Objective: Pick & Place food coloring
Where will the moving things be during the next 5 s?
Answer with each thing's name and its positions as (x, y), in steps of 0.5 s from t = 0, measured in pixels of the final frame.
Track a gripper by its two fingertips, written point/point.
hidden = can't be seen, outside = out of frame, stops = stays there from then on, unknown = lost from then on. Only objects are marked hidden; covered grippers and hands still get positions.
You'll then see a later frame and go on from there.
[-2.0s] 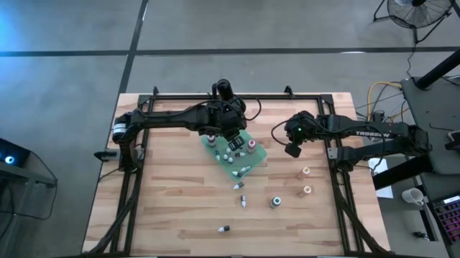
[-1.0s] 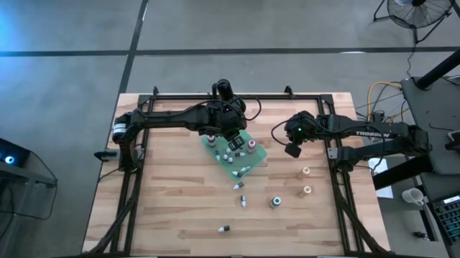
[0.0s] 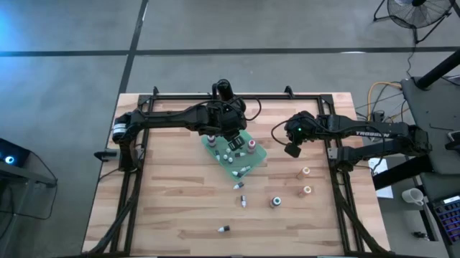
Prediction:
robot's left gripper: (232, 123)/(235, 128) (237, 123)/(241, 127) (246, 127)/(248, 133) (228, 189)/(228, 195) (225, 231)/(225, 237) (219, 231)/(218, 237) (225, 226)/(227, 230) (225, 228)/(227, 233) (221, 228)/(222, 234) stops

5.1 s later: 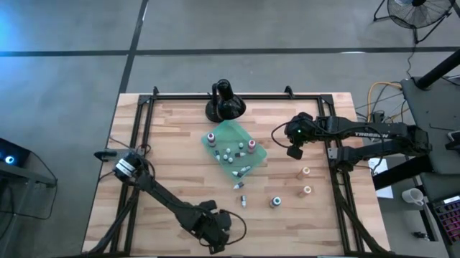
robot's left gripper: (221, 227)/(222, 233) (221, 227)/(222, 233) (223, 228)/(224, 233) (226, 228)/(227, 231) (229, 221)/(231, 229) (231, 223)/(232, 231) (231, 224)/(232, 230) (232, 229)/(233, 234) (232, 229)/(233, 234) (231, 226)/(232, 228) (233, 226)/(234, 230)

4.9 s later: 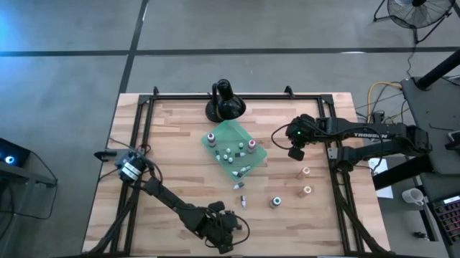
robot's left gripper: (233, 227)/(234, 229) (234, 225)/(235, 232) (237, 225)/(238, 232) (234, 228)/(234, 231) (188, 213)/(190, 215) (174, 216)/(176, 218) (166, 216)/(167, 218) (169, 216)/(171, 218) (171, 211)/(176, 216) (177, 207)/(181, 212) (185, 195)/(191, 197)

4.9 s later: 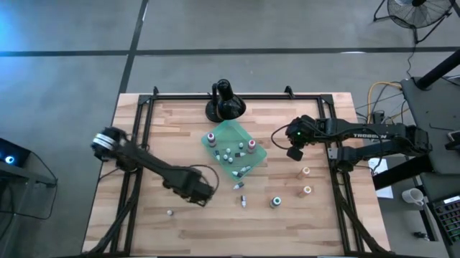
robot's left gripper: (187, 194)/(193, 198) (171, 206)/(177, 208) (170, 210)/(176, 214) (167, 211)/(173, 215) (168, 214)/(173, 217) (169, 216)/(174, 219) (169, 214)/(174, 217) (171, 214)/(174, 216) (173, 215)/(175, 215) (189, 191)/(190, 191) (217, 146)/(218, 147)

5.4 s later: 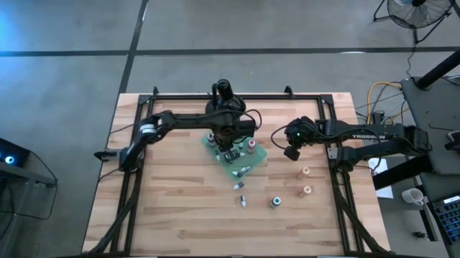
robot's left gripper: (222, 145)/(222, 146) (221, 146)/(222, 147) (222, 147)/(222, 149) (222, 148)/(222, 150) (222, 147)/(223, 151) (225, 135)/(228, 140) (222, 129)/(226, 134) (219, 144)/(222, 150) (212, 176)/(213, 182) (232, 193)/(234, 198) (233, 185)/(236, 190)

